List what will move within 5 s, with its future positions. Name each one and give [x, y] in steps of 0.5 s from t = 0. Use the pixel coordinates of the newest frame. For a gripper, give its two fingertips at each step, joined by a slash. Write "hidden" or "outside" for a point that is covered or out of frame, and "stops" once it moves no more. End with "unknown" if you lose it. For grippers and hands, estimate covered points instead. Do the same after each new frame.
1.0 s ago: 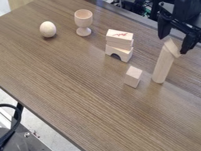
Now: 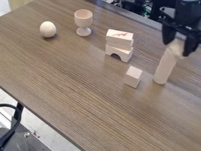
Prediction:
semicircular wooden block: [177, 49] [176, 42] [174, 36] [176, 37] [176, 39] [174, 40] [171, 42] [171, 42] [173, 44] [174, 44] [174, 44]
black robot gripper: [166, 44]/[185, 56] [163, 41]/[183, 48] [160, 38]/[180, 40] [161, 39]/[182, 42] [161, 41]/[182, 44] [159, 43]/[179, 45] [157, 44]/[177, 47] [157, 44]/[177, 47] [159, 46]/[178, 49] [160, 46]/[181, 50] [160, 46]/[180, 50]

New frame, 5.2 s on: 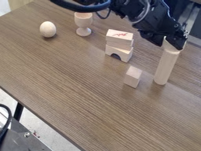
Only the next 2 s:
semicircular wooden block: [174, 44] [173, 46] [174, 48] [175, 49] [174, 51]
black robot gripper: [160, 46]/[180, 50] [160, 48]/[179, 52] [161, 49]/[180, 53] [161, 50]/[181, 55] [159, 50]/[181, 56]

